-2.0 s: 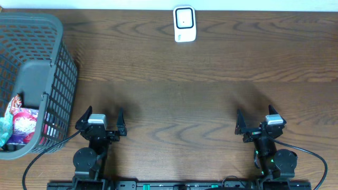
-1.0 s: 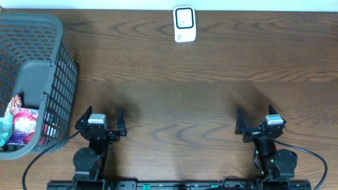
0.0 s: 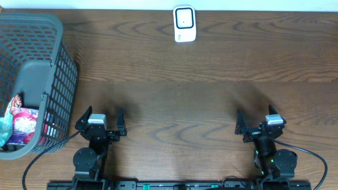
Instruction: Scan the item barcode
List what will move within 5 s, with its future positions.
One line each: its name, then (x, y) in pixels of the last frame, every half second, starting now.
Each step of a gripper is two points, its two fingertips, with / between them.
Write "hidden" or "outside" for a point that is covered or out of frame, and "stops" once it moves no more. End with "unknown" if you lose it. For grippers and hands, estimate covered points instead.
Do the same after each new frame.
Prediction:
robot's left gripper: (92, 107)/(120, 108) (95, 107)/(122, 108) (130, 111)/(143, 120) (87, 93)/(106, 105) (9, 29)/(46, 6) outside outside (10, 123)/(28, 103) (16, 138)/(30, 119) (29, 131)/(35, 124) (16, 123)/(28, 110)

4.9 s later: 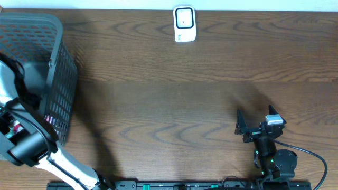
pink and purple packet: (27, 127) (31, 128) (31, 129) (40, 124) (78, 93) (115, 62) (153, 48) (182, 80) (199, 98) stops
teal snack packet: (4, 129) hidden hidden hidden hidden hidden (26, 134) (26, 134) (26, 134) hidden (26, 134)
red-orange snack bar: hidden (13, 115) hidden hidden hidden hidden (20, 115) (20, 115) (20, 115) hidden (20, 115)
robot's left gripper: (25, 126)/(32, 119) (16, 120)/(33, 97) (33, 136)/(48, 116) (38, 127)/(38, 126) outside (58, 23)/(59, 22) (159, 47)/(160, 47) (191, 81)/(195, 81) (180, 76)/(201, 80) (93, 31)/(121, 26) outside/(15, 55)

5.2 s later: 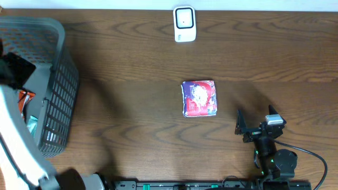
teal snack packet: (26, 134) (26, 134) (26, 134) (26, 134) hidden hidden (26, 134) hidden (25, 133) (24, 132) (24, 103)
robot's left gripper: (4, 95)/(23, 71) (8, 127)/(25, 108) (20, 137)/(36, 119) (29, 141)/(43, 124) (42, 138)/(42, 137) (11, 118)/(12, 115) (15, 134)/(24, 108) (30, 143)/(33, 120) (29, 147)/(30, 125) (30, 141)/(31, 139) (4, 100)/(4, 97)

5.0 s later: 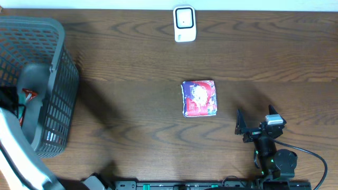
pink and purple packet: (199, 98) (199, 98) (199, 98) (199, 98) (202, 99) (206, 99) (207, 99) (209, 99) (212, 99) stops
teal snack packet: (19, 105) (97, 82) (165, 68) (174, 99) (182, 97) (180, 94) (169, 91) (187, 104) (188, 104) (183, 100) (177, 97)
robot's left gripper: (7, 105)/(7, 102) (66, 33)/(67, 31) (169, 77)/(172, 77) (176, 103)/(178, 103) (181, 96)/(183, 96) (187, 92)/(189, 92) (168, 91)/(171, 91) (186, 107)/(189, 107) (190, 106)/(192, 106) (167, 87)/(169, 87) (165, 88)/(174, 88)

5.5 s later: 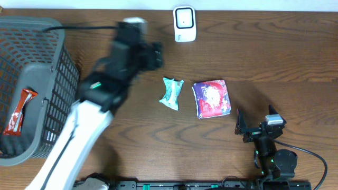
red-orange snack bar: (20, 112) (20, 112) (20, 112) (20, 112) hidden hidden (23, 99) (19, 61) (67, 30) (164, 62) (186, 83)
robot's left gripper: (138, 46)/(160, 44) (18, 56)/(47, 34) outside/(4, 90) outside/(15, 98) (4, 103)/(30, 90) (9, 110)/(32, 97) (28, 105)/(30, 104) (6, 63)/(7, 62) (77, 10)/(78, 10) (183, 56)/(184, 56) (189, 79)/(190, 79)

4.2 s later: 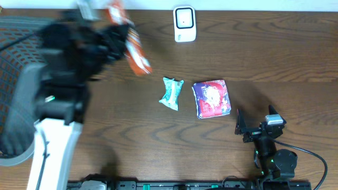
red-orange snack bar: (128, 37) (188, 79) (185, 85) stops
robot's left gripper: (136, 29)/(137, 29) (192, 71)/(193, 71) (188, 78)/(190, 78) (185, 76)/(190, 76) (128, 32)/(138, 30) (1, 75)/(15, 58) (21, 124)/(31, 108) (37, 143)/(52, 119) (41, 149)/(56, 125) (42, 147)/(56, 125) (51, 142)/(55, 136)

